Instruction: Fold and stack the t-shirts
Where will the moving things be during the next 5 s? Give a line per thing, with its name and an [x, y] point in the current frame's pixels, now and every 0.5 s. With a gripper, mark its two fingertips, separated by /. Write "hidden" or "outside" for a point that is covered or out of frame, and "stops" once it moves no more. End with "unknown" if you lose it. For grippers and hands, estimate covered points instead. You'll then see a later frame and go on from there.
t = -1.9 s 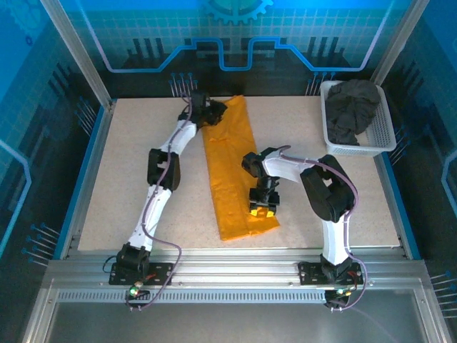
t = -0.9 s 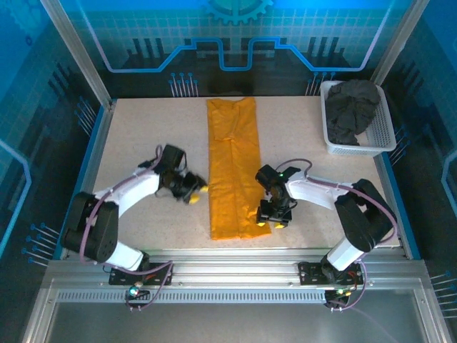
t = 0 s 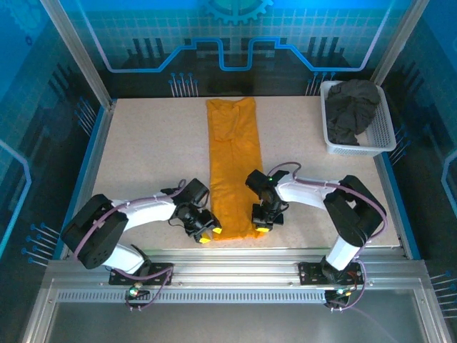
orange t-shirt: [236, 171] [236, 172] [235, 171] [234, 148] [234, 142] [234, 141] [234, 141] [234, 141] [235, 148] [233, 177] [235, 165]
robot's left gripper: [211, 235]/[220, 230] [214, 234]/[214, 234] [210, 220]/[210, 220] [209, 162]/[210, 162] [210, 133]/[210, 133] [208, 135]/[214, 126] [206, 182]/[212, 172] [212, 179]/[214, 173] [211, 175]/[211, 175] [207, 207]/[207, 207] [209, 160]/[209, 160]
robot's right gripper: [262, 227]/[262, 227] [262, 229]/[262, 229] [260, 225]/[260, 225] [258, 169]/[258, 169] [256, 138]/[256, 138] [253, 131]/[263, 138] [263, 161]/[274, 169] [255, 172]/[263, 178] [258, 177]/[258, 177] [260, 211]/[260, 211] [262, 167]/[262, 167]

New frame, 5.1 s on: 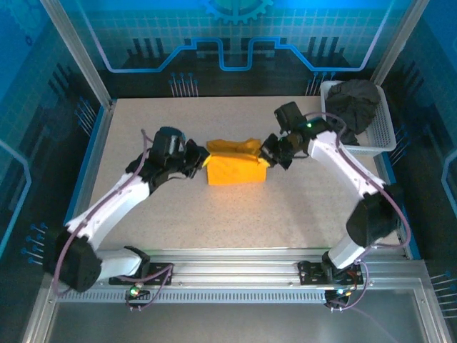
orange t-shirt: [236, 163] [234, 156] [234, 156] [234, 154] [212, 142] [166, 126] [146, 121] stops
robot's left gripper: [208, 151]/[208, 151] [207, 136]/[210, 131] [229, 171]/[235, 159] [239, 181]/[242, 167] [231, 156]/[231, 156] [158, 130]/[158, 129] [146, 134]/[146, 134] [143, 128]/[152, 108] [128, 163]/[149, 143] [124, 184]/[149, 176] [127, 163]/[151, 155]
robot's right gripper: [263, 158]/[263, 158] [252, 128]/[261, 137] [269, 142]/[280, 152] [273, 159]/[283, 170] [273, 159]/[282, 169] [269, 161]/[279, 171] [258, 156]/[268, 166] [258, 133]/[276, 147] [293, 131]/[315, 145] [312, 168]/[338, 172] [311, 160]/[336, 164]

